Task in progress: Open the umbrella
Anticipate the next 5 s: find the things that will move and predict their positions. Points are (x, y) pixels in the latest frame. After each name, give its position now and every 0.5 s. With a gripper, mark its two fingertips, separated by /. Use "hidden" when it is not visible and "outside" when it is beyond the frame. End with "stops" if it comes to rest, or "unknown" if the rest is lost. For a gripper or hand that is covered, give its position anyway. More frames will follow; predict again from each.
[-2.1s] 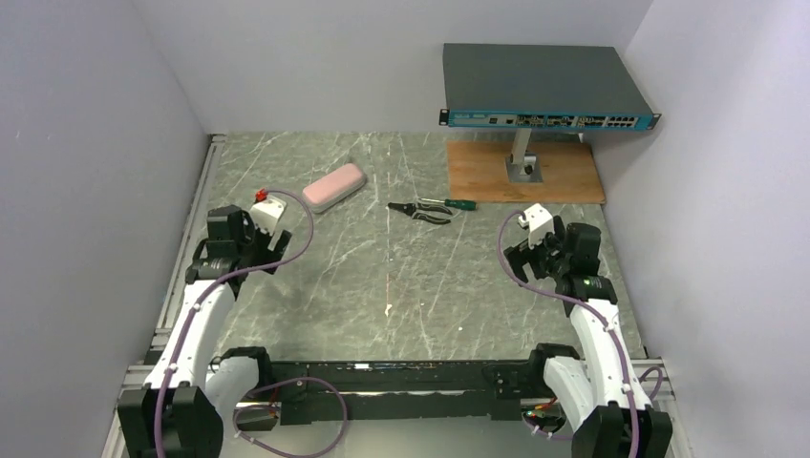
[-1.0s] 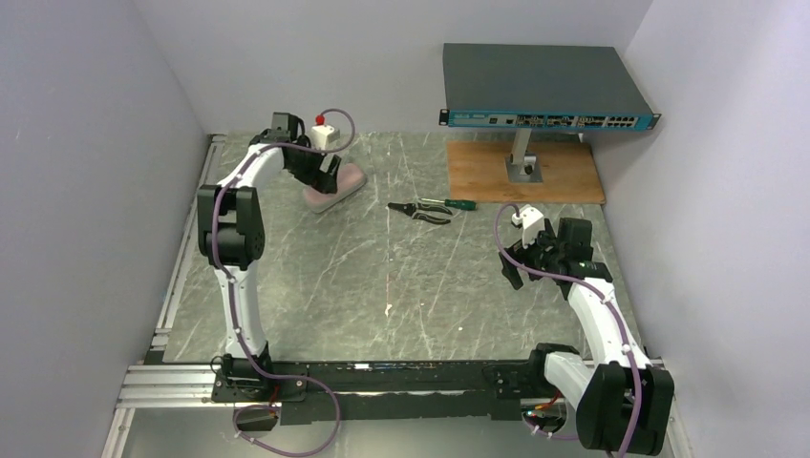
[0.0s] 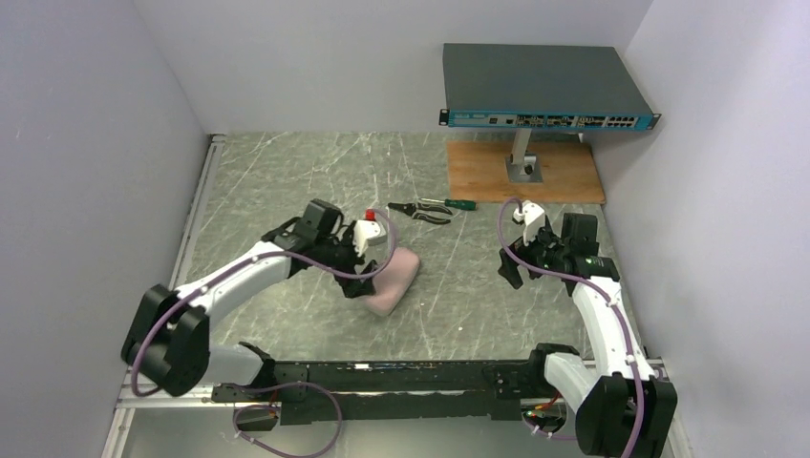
pink zippered case: (390, 281) (397, 280) (404, 279) (404, 278) (404, 278) (404, 279) (408, 279) (413, 278) stops
robot's left gripper: (365, 265)/(375, 292) (364, 292)/(362, 300) (408, 294)/(405, 312) (344, 248)/(350, 255) (352, 257)/(356, 260) (363, 282)/(364, 283) (377, 279)/(380, 284) (377, 277)/(380, 281) (381, 279)/(386, 287) (386, 283)/(389, 288) (379, 276)/(379, 276)
robot's right gripper: (499, 270)/(525, 248) (493, 268)/(515, 253) (486, 251)/(508, 239) (438, 276)/(456, 250) (409, 298)/(423, 267) (419, 301)/(429, 279) (423, 301)/(432, 279) (431, 297)/(439, 276) (437, 297)/(443, 276) stops

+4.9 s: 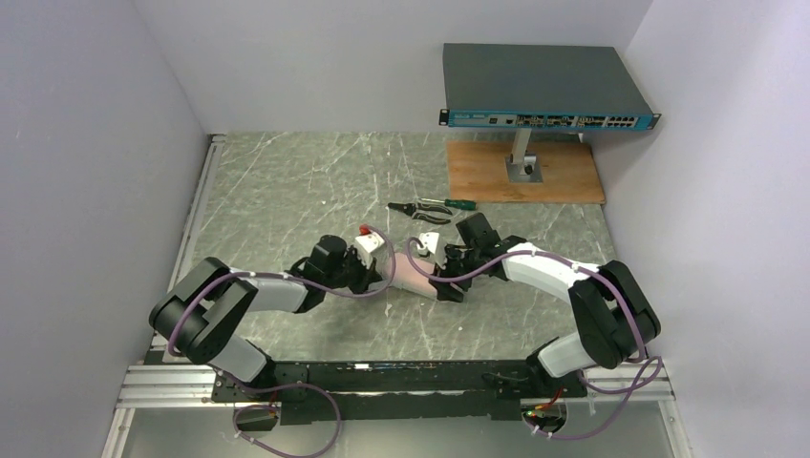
robot's left gripper: (380, 277)/(380, 277) (379, 277)/(379, 277) (385, 286)/(385, 286) (379, 267)/(385, 278) (372, 239)/(380, 254) (392, 265)/(394, 269) (391, 291)/(393, 300) (388, 289)/(391, 309) (397, 302)/(398, 315) (398, 311)/(398, 311) (392, 296)/(392, 296)
robot's right gripper: (440, 298)/(444, 276) (442, 297)/(444, 274) (451, 290)/(445, 267) (449, 291)/(440, 269) (459, 266)/(467, 236) (464, 292)/(466, 285) (447, 277)/(454, 264) (436, 283)/(454, 267) (428, 288)/(447, 280) (432, 285)/(441, 282) (433, 284)/(437, 282)

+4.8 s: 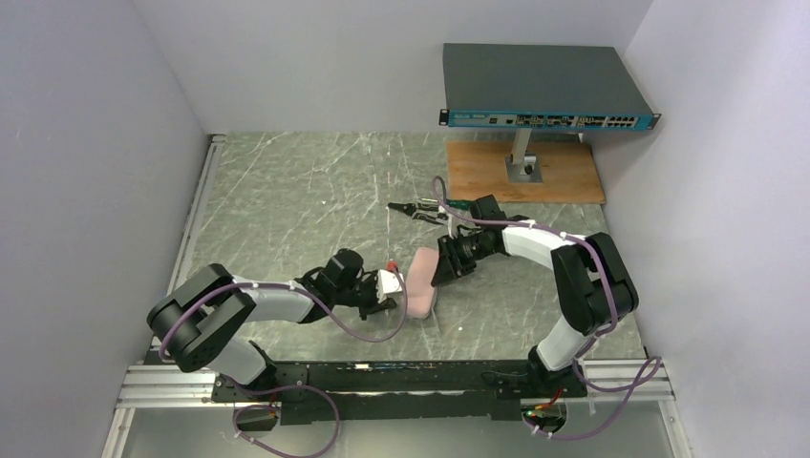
robot's left gripper: (395, 305)/(395, 305) (392, 285)/(394, 292) (402, 298)/(402, 314) (406, 300)/(406, 313) (406, 300)/(407, 315) (400, 302)/(402, 316) (410, 307)/(412, 313) (403, 297)/(403, 297) (396, 271)/(396, 271) (377, 245)/(382, 250) (340, 214)/(361, 242)
robot's right gripper: (433, 284)/(437, 282) (432, 283)/(435, 282) (440, 284)/(442, 283) (435, 285)/(448, 279) (427, 281)/(445, 280) (423, 281)/(437, 282) (424, 281)/(435, 283) (426, 281)/(436, 281) (426, 282)/(435, 281) (427, 280)/(434, 278) (441, 256)/(460, 233)

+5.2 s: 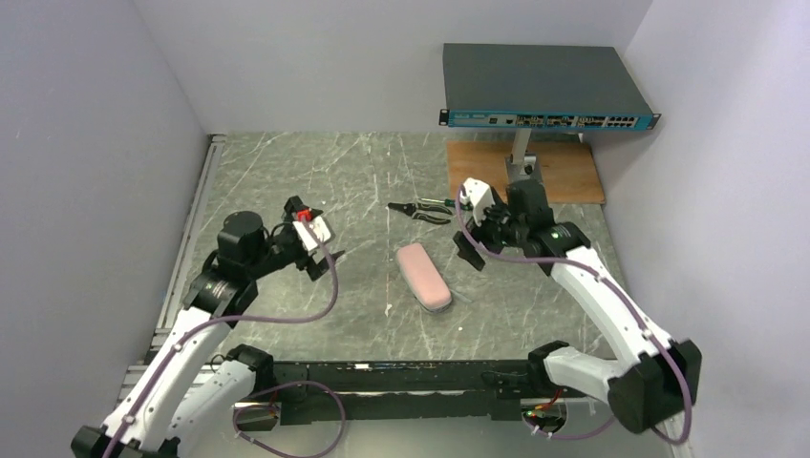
robot's left gripper: (324, 214)/(344, 250) (364, 262)/(375, 297) (363, 266)/(379, 299) (376, 275)/(384, 297) (395, 282)/(398, 289) (402, 277)/(405, 282) (397, 272)/(397, 272) (388, 262)/(388, 262) (387, 277)/(387, 277) (383, 255)/(391, 269) (384, 240)/(391, 254)
robot's right gripper: (458, 253)/(479, 223) (432, 281)/(453, 254) (417, 296)/(441, 276) (431, 300)/(439, 284) (431, 301)/(439, 285) (431, 301)/(439, 285) (432, 299)/(440, 283) (434, 298)/(438, 280) (441, 296)/(436, 277) (445, 298)/(434, 272) (451, 260)/(462, 233)

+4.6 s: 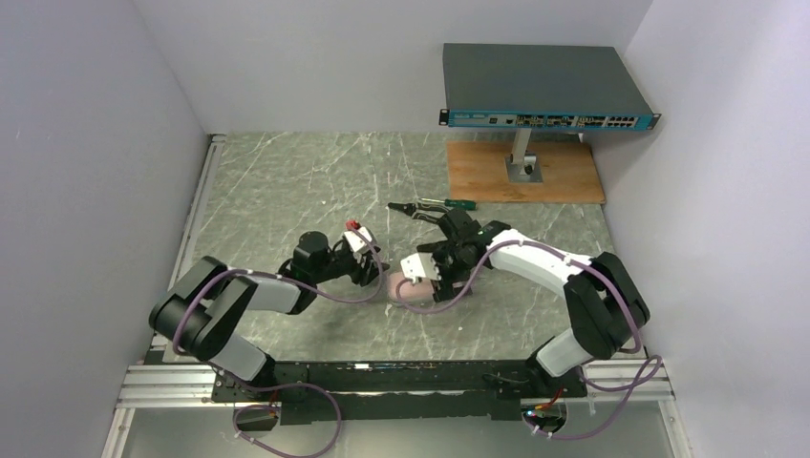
robot's left gripper: (380, 250)/(389, 265) (387, 241)/(394, 255) (397, 262)/(401, 274) (407, 279)/(410, 291) (405, 287)/(408, 298) (409, 290)/(412, 302) (412, 315)/(414, 328) (420, 315)/(420, 315) (415, 285)/(415, 285) (410, 255)/(418, 268) (392, 237)/(404, 260)
robot's right gripper: (448, 294)/(437, 263) (454, 270)/(464, 251) (443, 299)/(453, 291) (440, 258)/(457, 250) (441, 277)/(462, 279) (442, 285)/(449, 287) (442, 286)/(447, 287) (443, 286)/(448, 287) (443, 285)/(447, 287) (441, 279)/(450, 281) (436, 265)/(446, 266)

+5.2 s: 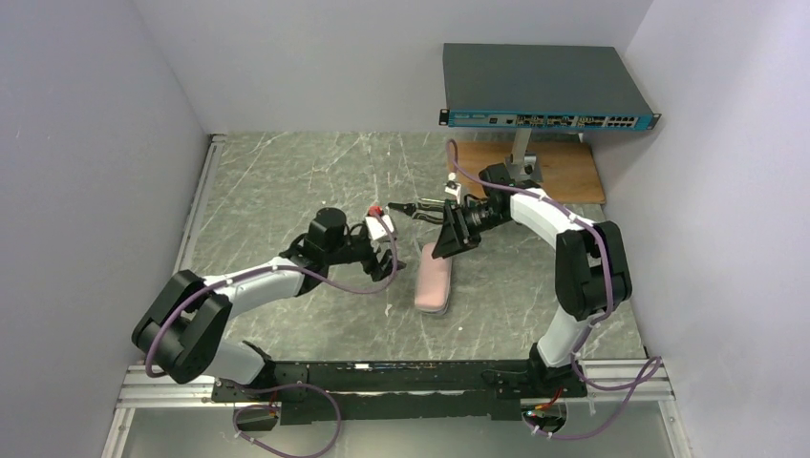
pink zippered case: (433, 278) (433, 278) (433, 278) (429, 276) (424, 276) (424, 276) (429, 273) (445, 262) (446, 265) (441, 272) (448, 271)
folded lavender umbrella: hidden hidden hidden (434, 281) (432, 280) (433, 280) (437, 277) (455, 263) (471, 246) (430, 244) (401, 264)
robot's left gripper: (397, 241)/(406, 266) (409, 245)/(418, 268) (400, 247)/(410, 268) (396, 244)/(410, 267) (398, 233)/(410, 259) (415, 257)/(418, 275) (427, 273)/(427, 291) (398, 272)/(400, 289) (392, 256)/(397, 275) (347, 217)/(369, 241) (297, 219)/(327, 231)
robot's right gripper: (433, 255)/(441, 255) (460, 271)/(460, 271) (449, 268)/(449, 268) (437, 263)/(450, 270) (417, 267)/(441, 268) (417, 269)/(442, 269) (426, 271)/(435, 271) (452, 260)/(453, 260) (482, 237)/(483, 237) (430, 227)/(431, 226) (388, 265)/(389, 264)

